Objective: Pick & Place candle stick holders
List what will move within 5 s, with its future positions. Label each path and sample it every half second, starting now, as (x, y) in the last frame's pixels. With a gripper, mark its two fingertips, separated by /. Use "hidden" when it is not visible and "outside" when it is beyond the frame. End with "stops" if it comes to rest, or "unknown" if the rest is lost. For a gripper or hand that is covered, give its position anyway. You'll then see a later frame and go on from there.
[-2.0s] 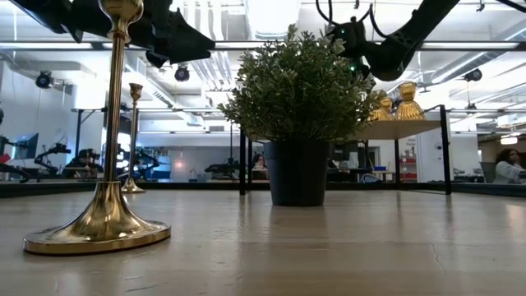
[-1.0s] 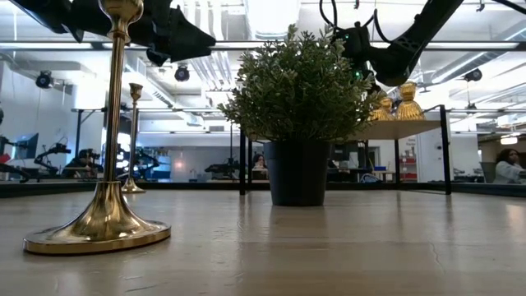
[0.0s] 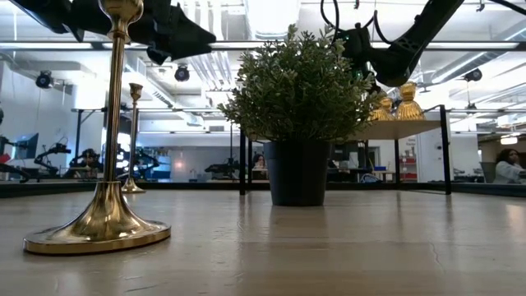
robot's left gripper: (213, 50)/(217, 41) (213, 50)/(217, 41) (213, 50)/(217, 41) (213, 50)/(217, 41) (214, 24)/(219, 14) outside (127, 18)/(122, 3) (43, 51)/(37, 36) outside (52, 30)/(44, 14) outside
robot's right gripper: (277, 102)/(282, 105) (276, 102)/(283, 106) (281, 97)/(288, 101) (306, 55)/(311, 63) outside outside outside outside outside outside outside

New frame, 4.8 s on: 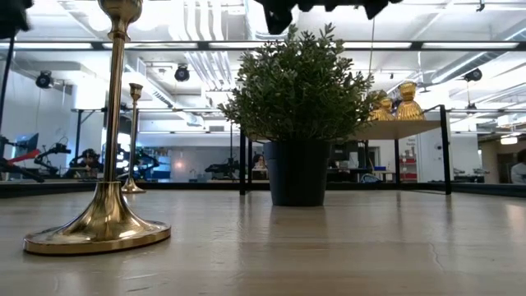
tall brass candlestick: hidden hidden hidden hidden hidden hidden (5, 160) (69, 106) (169, 32) (226, 19) (242, 17)
robot's left gripper: (31, 28)/(17, 9) outside outside outside outside outside outside outside outside outside outside

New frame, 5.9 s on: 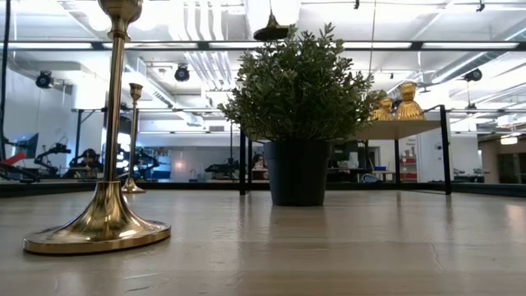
tall brass candlestick: (271, 12) (294, 23) (312, 38) (310, 62) hidden hidden hidden hidden hidden hidden hidden
robot's left gripper: outside outside (194, 27)/(203, 19) (190, 39)/(199, 29) stops
robot's right gripper: outside outside (307, 33)/(307, 33) (305, 68)/(305, 68) (301, 87)/(301, 87) (297, 91)/(297, 91) (296, 92)/(296, 92) (294, 92)/(294, 92) (291, 93)/(292, 94) (290, 94)/(295, 95) (294, 84)/(303, 87)

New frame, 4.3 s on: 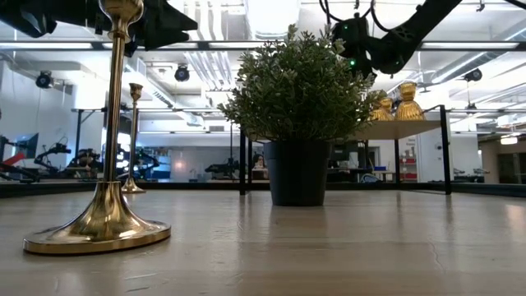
robot's left gripper: (191, 38)/(199, 28) (191, 38)/(199, 28) (192, 40)/(200, 28) (191, 41)/(194, 30) (99, 33)/(88, 13) outside outside outside outside outside outside
robot's right gripper: (291, 93)/(294, 94) (291, 87)/(300, 89) (302, 68)/(311, 73) (323, 39)/(326, 46) (320, 30)/(322, 38) (317, 34)/(319, 42) (312, 21)/(313, 29) stops

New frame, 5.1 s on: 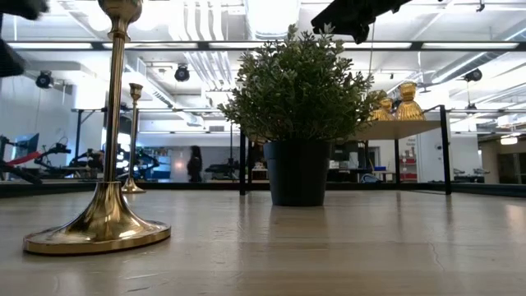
pink glass candle holder: hidden (52, 135) (125, 83) (186, 49) (223, 42) (236, 41) (244, 39) (254, 39) (261, 39) hidden hidden
robot's left gripper: outside (48, 99)/(46, 97) (125, 68)/(126, 66) (178, 30)/(179, 28) (218, 30)/(218, 29) (228, 29)/(229, 27) (235, 16)/(236, 14) (235, 18)/(236, 16) (212, 34)/(220, 28) (214, 23)/(224, 17) (206, 54)/(216, 48)
robot's right gripper: (312, 24)/(313, 30) (314, 32)/(314, 38) (311, 19)/(311, 23) outside (254, 17)/(258, 18) (231, 13)/(238, 16) (228, 25)/(237, 25) (233, 27)/(240, 27) (246, 38)/(253, 39) (264, 49)/(271, 51) (262, 62)/(269, 65)

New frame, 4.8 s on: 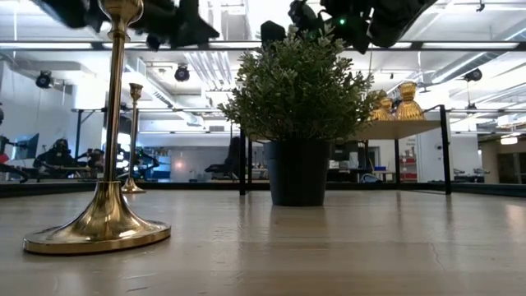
robot's left gripper: (210, 41)/(221, 35) (202, 69)/(211, 62) stops
robot's right gripper: (263, 61)/(270, 63) (264, 65)/(271, 68) (264, 69)/(269, 72) (257, 77)/(262, 80) (257, 89)/(263, 92) (255, 95)/(261, 98) (255, 96)/(262, 99) (255, 96)/(262, 100) (253, 97)/(262, 100) (251, 97)/(263, 101) (252, 91)/(264, 95)

